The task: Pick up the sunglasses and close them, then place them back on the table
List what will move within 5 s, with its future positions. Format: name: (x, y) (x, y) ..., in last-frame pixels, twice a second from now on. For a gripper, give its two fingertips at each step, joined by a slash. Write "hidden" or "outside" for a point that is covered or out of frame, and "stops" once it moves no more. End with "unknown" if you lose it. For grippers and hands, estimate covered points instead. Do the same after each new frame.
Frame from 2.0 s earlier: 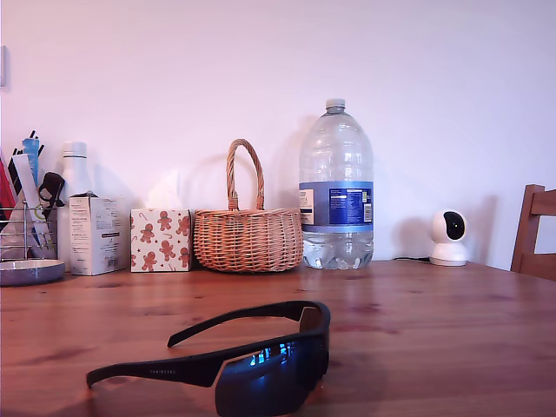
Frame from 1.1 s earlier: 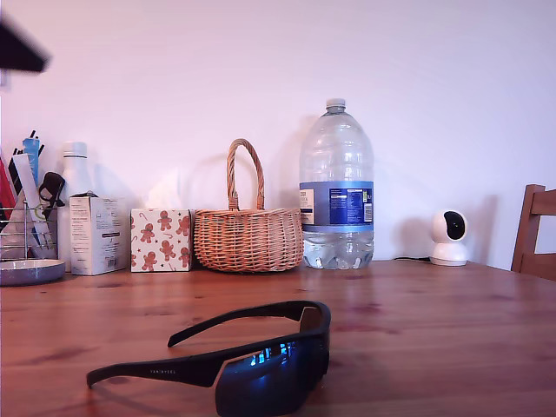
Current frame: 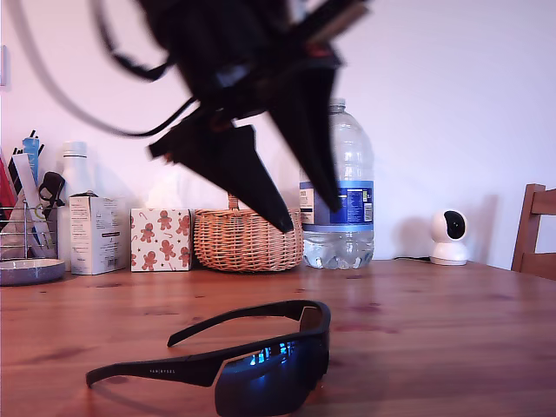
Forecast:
black sunglasses with blue lenses: (233, 358) (233, 358) (233, 358) (233, 358) (231, 357) (237, 351) (245, 308) (267, 208) (261, 219) (262, 224) (277, 210)
robot's left gripper: (285, 228)/(328, 208) (277, 317)/(336, 313) (296, 327)/(357, 323) (297, 371)/(360, 372) (300, 373)/(340, 375) (308, 372)/(326, 374) (277, 347)/(289, 351) (312, 162)/(322, 158) (288, 221)/(296, 219) (271, 254)/(276, 257) (311, 219)/(319, 223)
robot's right gripper: outside outside outside outside outside outside outside (548, 139)/(549, 140) (487, 158)/(495, 174) (422, 109)/(426, 142) (363, 102)/(363, 142)

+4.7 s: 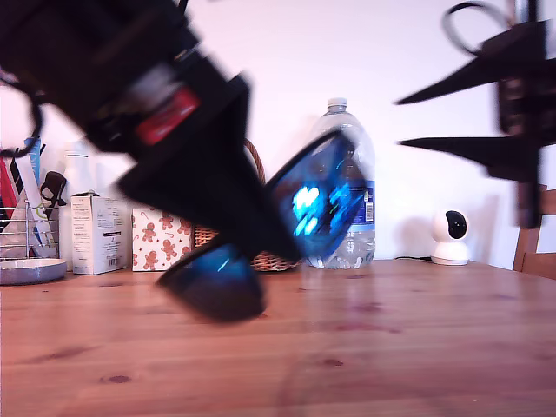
black sunglasses with blue lenses: (263, 226) (286, 199) (309, 172) (329, 151) (339, 139) (324, 148) (308, 156) (302, 156) (330, 149) (357, 141) (363, 132)
robot's left gripper: (288, 247)/(295, 251) (320, 207)/(328, 210) (337, 186)/(346, 189) (346, 171)/(354, 176) (327, 174)/(333, 182) (300, 187)/(305, 196) (298, 189)/(303, 198) (303, 190)/(308, 199) (320, 185)/(327, 193) (389, 146)/(402, 145) (397, 132)/(411, 130)
robot's right gripper: (395, 105)/(397, 140) (356, 103)/(356, 141) (326, 108)/(327, 148) (301, 110)/(303, 153) (282, 108)/(286, 159) (280, 98)/(283, 150) (273, 103)/(278, 168) (287, 106)/(292, 173) (304, 144)/(313, 196) (296, 139)/(303, 182) (302, 159)/(311, 204)

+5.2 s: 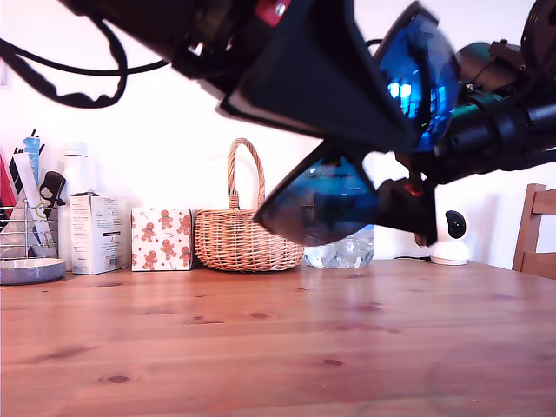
black sunglasses with blue lenses: (361, 131) (383, 103) (392, 90) (365, 106) (346, 121) (329, 136) (313, 151) (274, 174) (236, 197) (199, 220) (205, 244)
robot's left gripper: (391, 138)/(404, 136) (416, 95)/(431, 89) (427, 78)/(443, 70) (387, 105)/(400, 100) (356, 135)/(367, 132) (341, 148)/(350, 146) (335, 160)/(344, 159) (296, 206)/(303, 208) (242, 230)/(249, 232) (225, 230)/(231, 231) (232, 243)/(239, 241)
robot's right gripper: (306, 166)/(316, 213) (302, 167)/(313, 209) (297, 128)/(302, 177) (303, 96)/(300, 152) (317, 61)/(305, 125) (317, 65)/(307, 128) (297, 107)/(299, 155) (306, 123)/(310, 137) (382, 173)/(383, 173) (511, 200)/(512, 200) outside

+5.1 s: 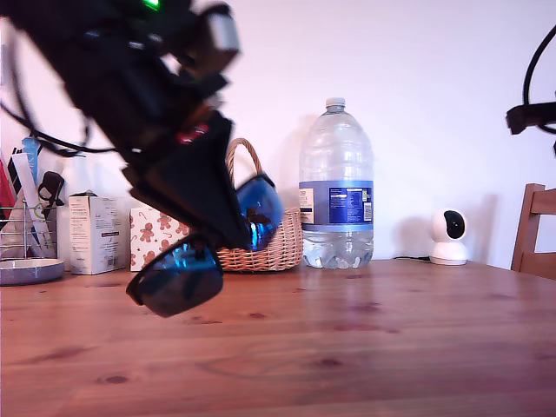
black sunglasses with blue lenses: (206, 247) (225, 273) (221, 313) (228, 333) (235, 334) (241, 333) stops
robot's left gripper: (235, 245)/(242, 243) (259, 273)/(266, 271) (265, 305)/(273, 303) (272, 344)/(281, 341) (261, 341)/(293, 329) (284, 273)/(311, 259) (302, 127)/(302, 126) (263, 73)/(263, 73) (148, 120)/(149, 120) (66, 124)/(66, 124) (15, 141)/(15, 141)

